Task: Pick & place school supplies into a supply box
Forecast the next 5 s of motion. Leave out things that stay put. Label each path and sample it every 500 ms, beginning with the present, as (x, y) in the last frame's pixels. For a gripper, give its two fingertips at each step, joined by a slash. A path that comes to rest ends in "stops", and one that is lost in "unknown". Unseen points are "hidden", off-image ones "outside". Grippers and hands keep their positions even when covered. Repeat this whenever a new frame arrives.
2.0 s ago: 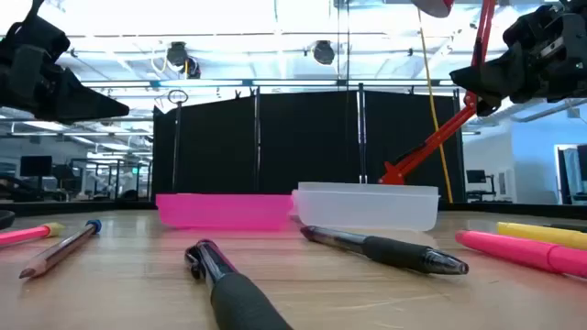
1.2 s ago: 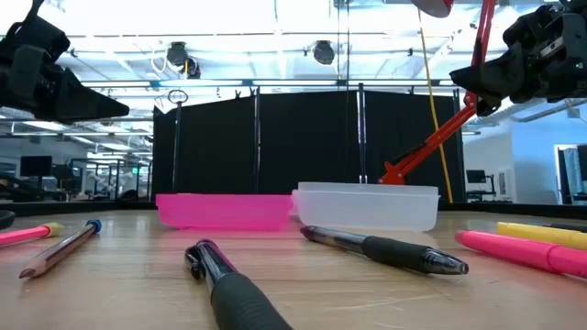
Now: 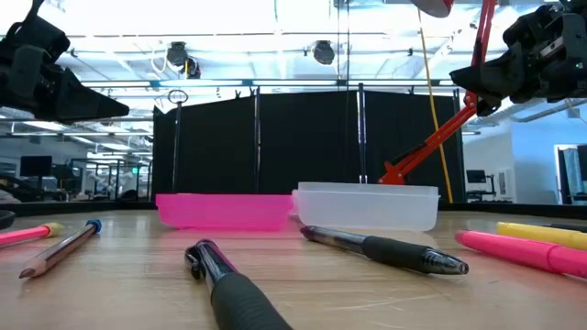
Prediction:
robot's left gripper: (129, 110)/(129, 109) (129, 110)/(129, 109) (129, 110)/(129, 109) (130, 105)/(129, 103) (138, 50)/(137, 48) (122, 30)/(122, 30) (45, 50)/(45, 50) outside outside outside outside
robot's right gripper: (452, 93)/(452, 93) (452, 93)/(452, 93) (451, 88)/(451, 88) (451, 70)/(451, 70) (451, 74)/(451, 74) (451, 69)/(451, 69) (456, 67)/(456, 67) stops

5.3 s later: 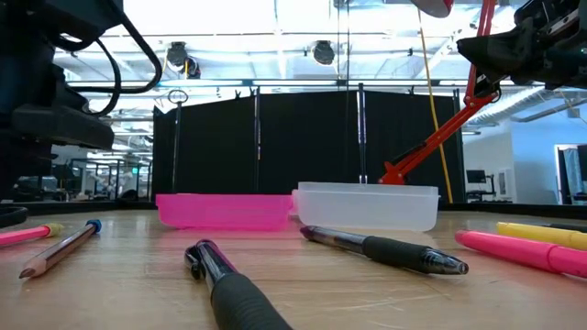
black-handled scissors: (11, 216) (48, 134) (198, 55) (314, 102) (334, 141) hidden hidden hidden hidden hidden hidden
clear supply box with pink lid: (298, 208) (298, 208) (298, 208) (298, 208) (298, 208) (293, 208) (286, 207) stops
robot's left gripper: outside (46, 142)/(49, 142) (232, 40)/(234, 39) (338, 97)/(339, 96) (353, 132)/(354, 131) (355, 147)/(356, 146) (350, 177)/(352, 176) (349, 185)/(356, 183) (360, 124)/(374, 114) (277, 4)/(278, 4) (203, 24)/(202, 24)

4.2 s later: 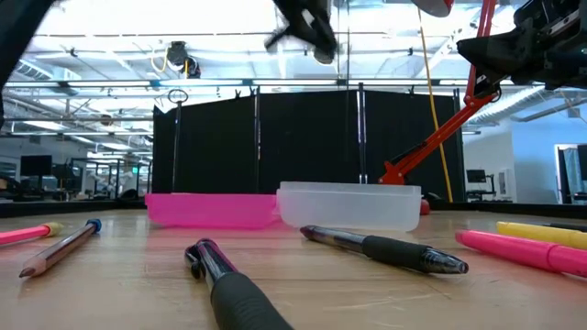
slim black pen: (571, 227) (571, 227) (571, 227) (571, 227) (571, 227) (571, 227) (571, 227) (571, 227) (571, 227) (567, 227) (528, 184)
robot's left gripper: (330, 50)/(334, 47) (248, 13)/(248, 13) (182, 17)/(182, 17) (160, 63)/(159, 63) (165, 111)/(165, 111) (168, 114)/(167, 113) (166, 119)/(165, 117) (163, 126)/(162, 125) (166, 117)/(164, 115) stops
robot's right gripper: (456, 64)/(456, 64) (456, 68)/(456, 68) (455, 73)/(455, 73) (454, 74)/(454, 74) (439, 79)/(439, 79) (512, 60)/(512, 60) (582, 114)/(585, 115) outside outside outside outside

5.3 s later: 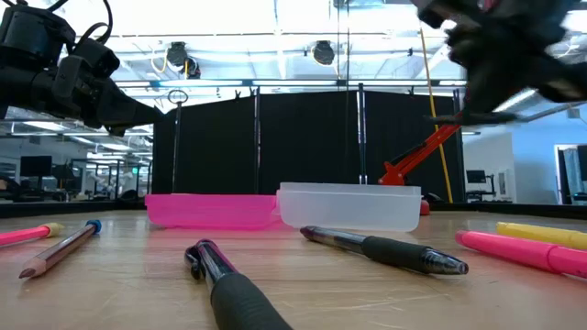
slim black pen: (472, 119) (367, 147) hidden hidden hidden hidden hidden hidden hidden hidden hidden
robot's left gripper: (166, 117)/(164, 115) (166, 118)/(165, 116) (167, 116)/(166, 115) (168, 110)/(167, 108) (169, 99)/(168, 97) (170, 101)/(170, 98) (169, 116)/(169, 112) (165, 117)/(165, 113) (153, 86)/(150, 81) (142, 105)/(129, 102) (124, 166)/(111, 167)
robot's right gripper: (466, 123)/(469, 125) (338, 153)/(340, 155) (340, 211)/(349, 217) (321, 129)/(334, 144) (353, 22)/(353, 22) (398, 42)/(398, 42) (433, 48)/(433, 48) (440, 53)/(440, 53) (445, 38)/(445, 38) (453, 23)/(453, 23) (454, 21)/(454, 21)

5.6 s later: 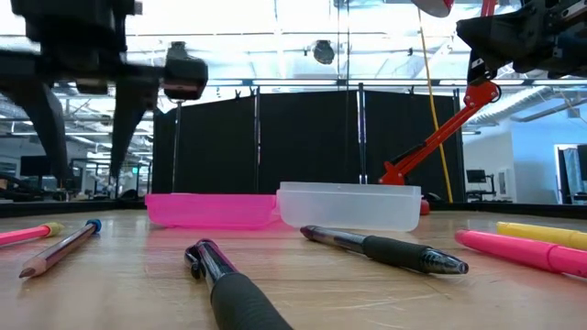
pink pencil with yellow eraser: (29, 234) (29, 234) (29, 234) (30, 235) (29, 233) (46, 221) (158, 202) (270, 183) (337, 171) hidden hidden
robot's left gripper: (118, 176)/(67, 179) (79, 210)/(27, 214) (75, 210)/(31, 214) (69, 254)/(24, 257) (49, 258)/(39, 258) (69, 173)/(65, 173) (229, 55)/(227, 56) (324, 133)/(322, 134) (334, 168)/(333, 168) (321, 194)/(320, 194) (327, 189)/(310, 196)
robot's right gripper: (454, 23)/(454, 23) (454, 25)/(454, 25) (453, 25)/(453, 25) (453, 26)/(453, 26) (453, 27)/(453, 27) (453, 31)/(453, 31) (453, 33)/(453, 33) (445, 44)/(445, 44) (445, 46)/(445, 46) (445, 57)/(445, 57) (445, 56)/(445, 56)

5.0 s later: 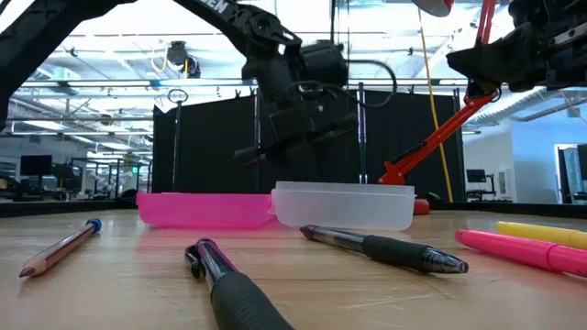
silver pencil with blue eraser: (61, 249) (61, 249) (61, 249) (61, 249) (61, 249) (61, 249) (61, 249) (72, 249) (117, 234) (210, 197) (303, 160)
robot's left gripper: (327, 189)/(310, 196) (324, 122)/(307, 130) (237, 31)/(229, 29) (135, 134)/(134, 134) (146, 116)/(137, 118) (159, 148)/(109, 161) (119, 215)/(59, 229) (101, 251)/(64, 257) (93, 252)/(86, 254) (211, 110)/(207, 111) (311, 126)/(310, 127)
robot's right gripper: (445, 56)/(445, 56) (445, 53)/(445, 53) (445, 53)/(445, 53) (447, 74)/(447, 74) (446, 68)/(446, 68) (446, 66)/(446, 66) (446, 69)/(446, 69) (446, 69)/(446, 69) (446, 71)/(446, 71) (446, 69)/(446, 69) (446, 76)/(446, 76)

